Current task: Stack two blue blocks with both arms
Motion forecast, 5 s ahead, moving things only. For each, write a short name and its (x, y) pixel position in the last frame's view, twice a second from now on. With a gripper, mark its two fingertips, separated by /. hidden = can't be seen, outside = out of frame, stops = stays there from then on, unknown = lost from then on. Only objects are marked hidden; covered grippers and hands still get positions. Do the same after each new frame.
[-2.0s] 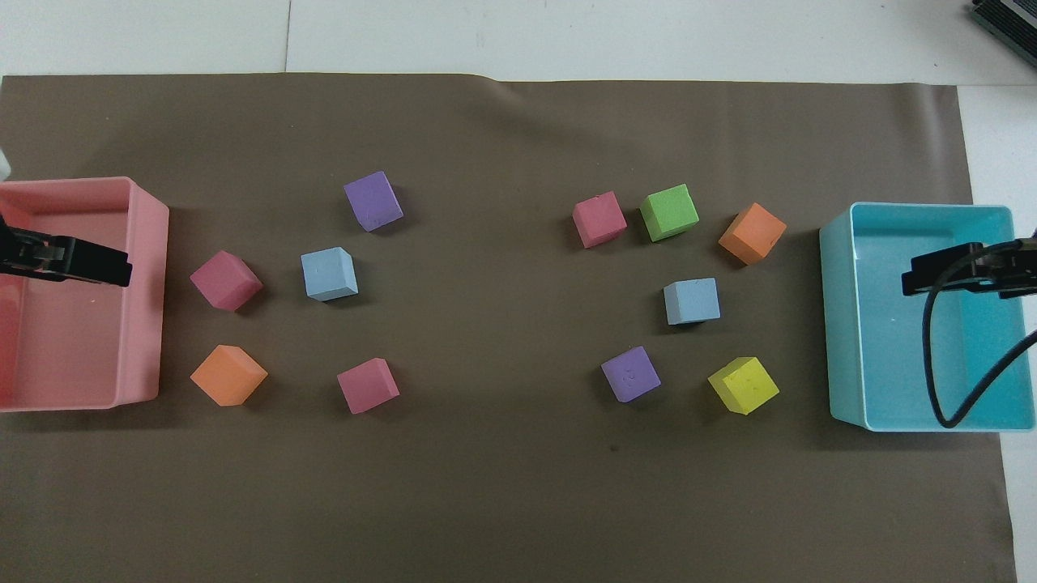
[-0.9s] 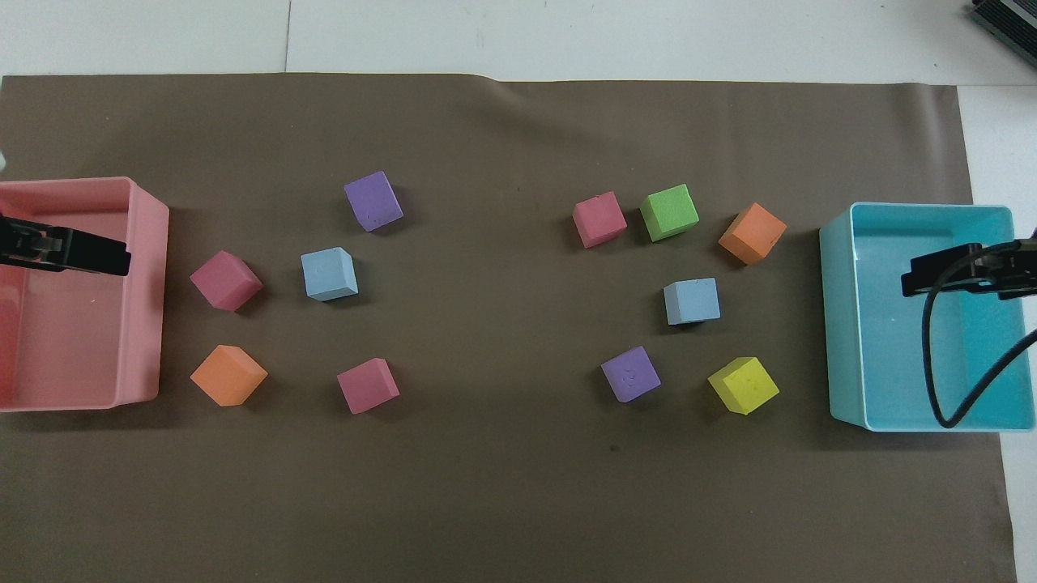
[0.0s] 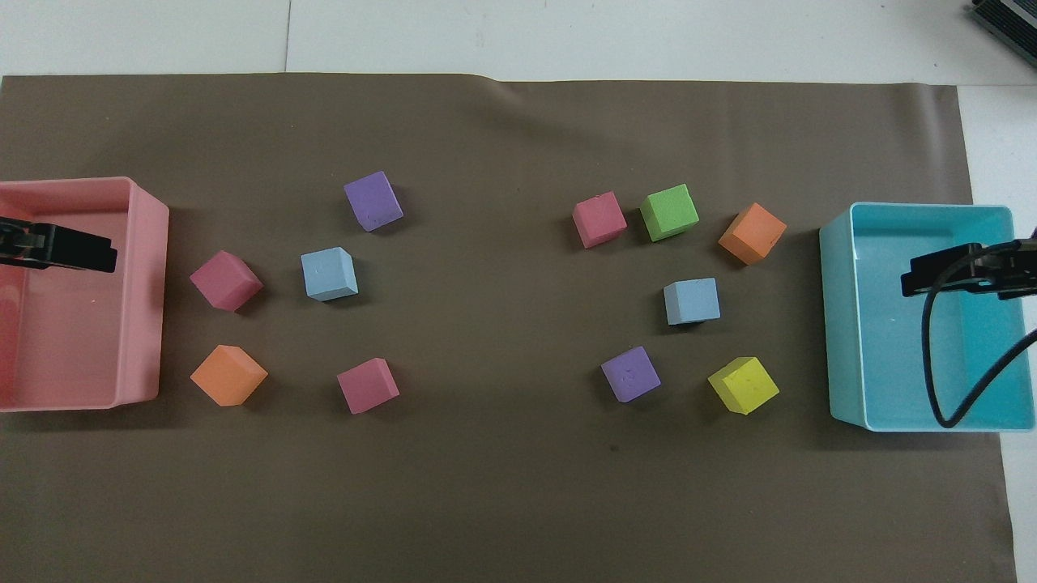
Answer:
robot's right gripper: (1000, 288)/(910, 285) (1000, 288)/(910, 285) (999, 288)/(909, 285) (998, 288)/(909, 285) (997, 290)/(908, 288) (997, 291)/(908, 288) (988, 290)/(899, 289) (845, 271)/(769, 281) (781, 273)/(715, 283) (738, 283)/(679, 294) (727, 302)/(672, 312)

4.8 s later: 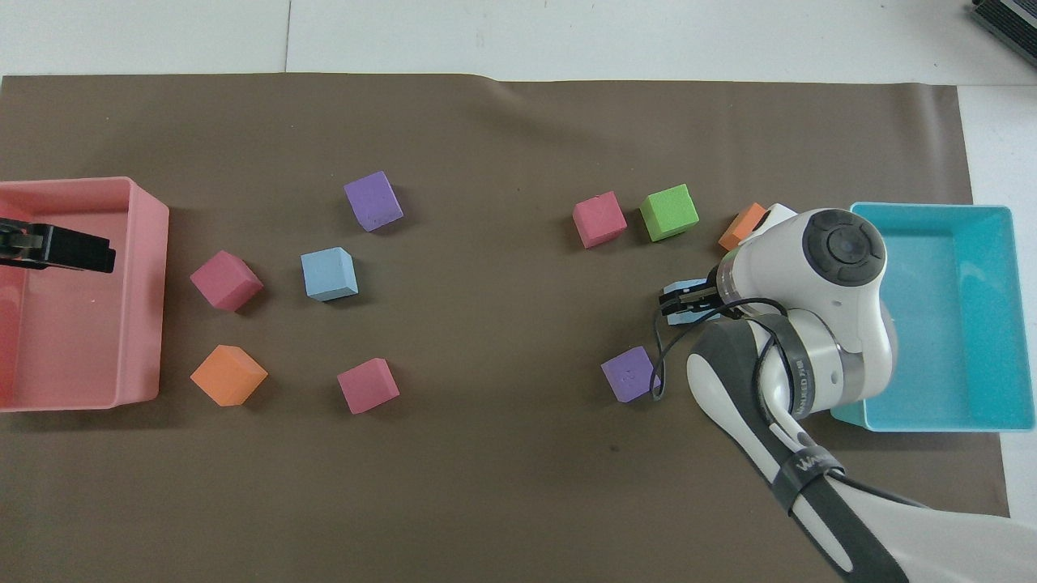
light blue block: (692, 301) (692, 301) (692, 300) (695, 290) (705, 269) (717, 248) (653, 250) hidden hidden hidden hidden
robot's right gripper: (731, 293)/(674, 304) (726, 311)/(671, 322) (712, 314)/(679, 320) (711, 308)/(680, 312) (719, 289)/(690, 291) (738, 272)/(705, 275) (683, 271)/(649, 272) (602, 293)/(568, 293) (544, 311)/(512, 311) (502, 335)/(473, 335) (514, 342)/(486, 342)

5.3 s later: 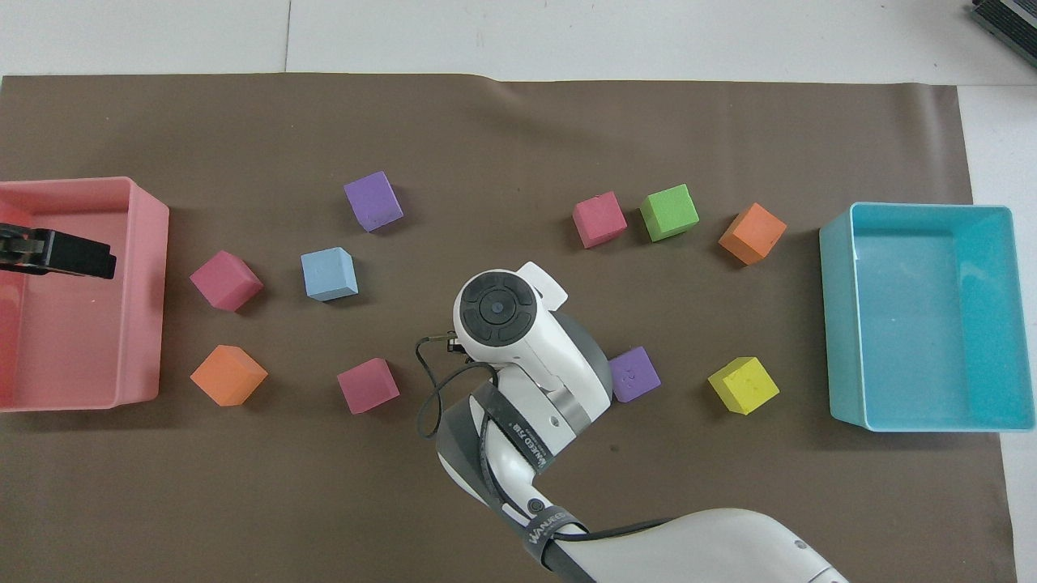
light blue block: (329, 274) (329, 274) (329, 274) (329, 274) (329, 274) (329, 274) (329, 274) (329, 274) (337, 274) (345, 272) (325, 252)
robot's left gripper: (100, 264)/outside (101, 266)/outside (106, 270)/(5, 261) (125, 267)/(26, 258) (201, 231)/(118, 230) (262, 226)/(192, 230) (334, 240)/(271, 247) (354, 265)/(295, 270) (372, 275)/(316, 278) (362, 274)/(326, 276) (342, 256)/(305, 257)
robot's right gripper: (515, 343)/(487, 344) (519, 343)/(491, 344) (534, 343)/(477, 345) (565, 313)/(502, 310) (622, 292)/(560, 288) (594, 295)/(565, 289) (576, 307)/(576, 307) (574, 309)/(574, 309) (572, 312)/(572, 312) (566, 321)/(566, 321) (559, 323)/(558, 323)

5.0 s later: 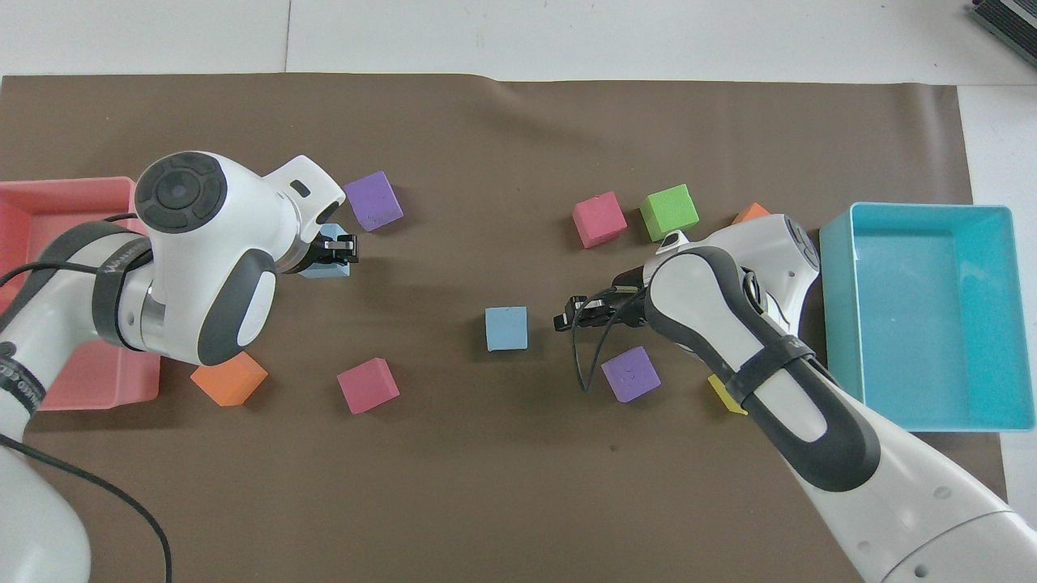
light blue block: (324, 251) (340, 251) (407, 267) hidden hidden hidden hidden hidden hidden hidden hidden
robot's left gripper: (340, 254)/(302, 255) (350, 252)/(306, 250) (438, 275)/(395, 273) (502, 300)/(461, 298) (511, 300)/(471, 299) (514, 315)/(476, 314) (521, 320)/(483, 319) (526, 328)/(488, 327) stops

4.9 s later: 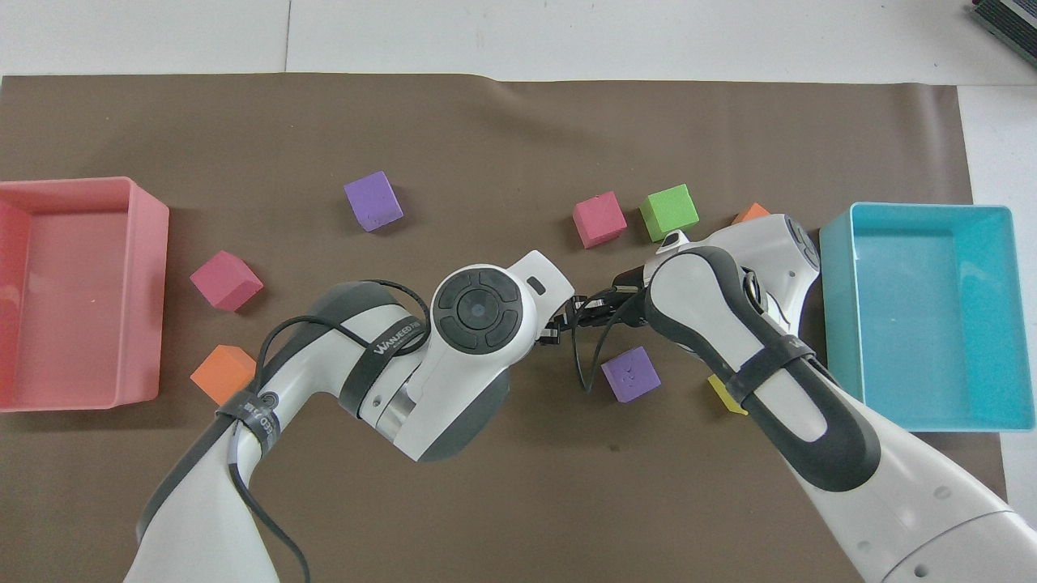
robot's left gripper: (525, 332)/(488, 331) (524, 331)/(487, 330) (533, 331)/(477, 330) (533, 330)/(475, 329) (523, 328)/(486, 328) (523, 321)/(486, 322) (523, 321)/(487, 322) (527, 322)/(483, 323) (525, 320)/(487, 321) (535, 320)/(476, 322) (509, 307)/(443, 312)

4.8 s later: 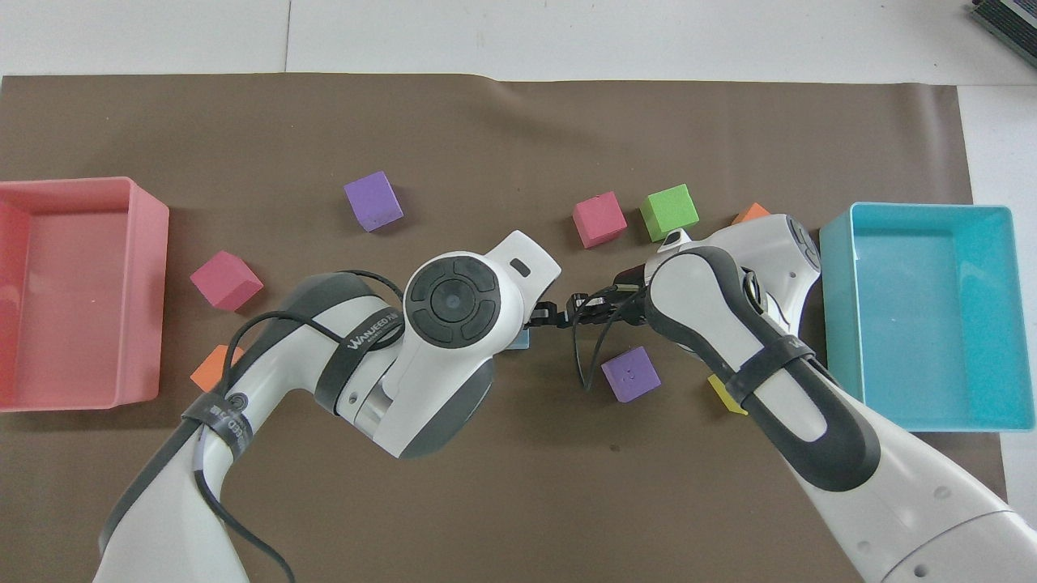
robot's left gripper: (531, 313)/(467, 316) (455, 302)/(383, 307) (298, 246)/(216, 250) (204, 293)/(113, 288) (180, 274)/(85, 271) (168, 260)/(73, 260) stops
robot's right gripper: (560, 320)/(560, 320) (560, 320)/(560, 320) (560, 320)/(560, 320) (574, 305)/(574, 305) (634, 271)/(612, 274) (763, 247)/(700, 259) (863, 251)/(788, 255) (951, 271)/(864, 271) (1027, 301)/(931, 291) outside/(944, 302) outside/(944, 302)

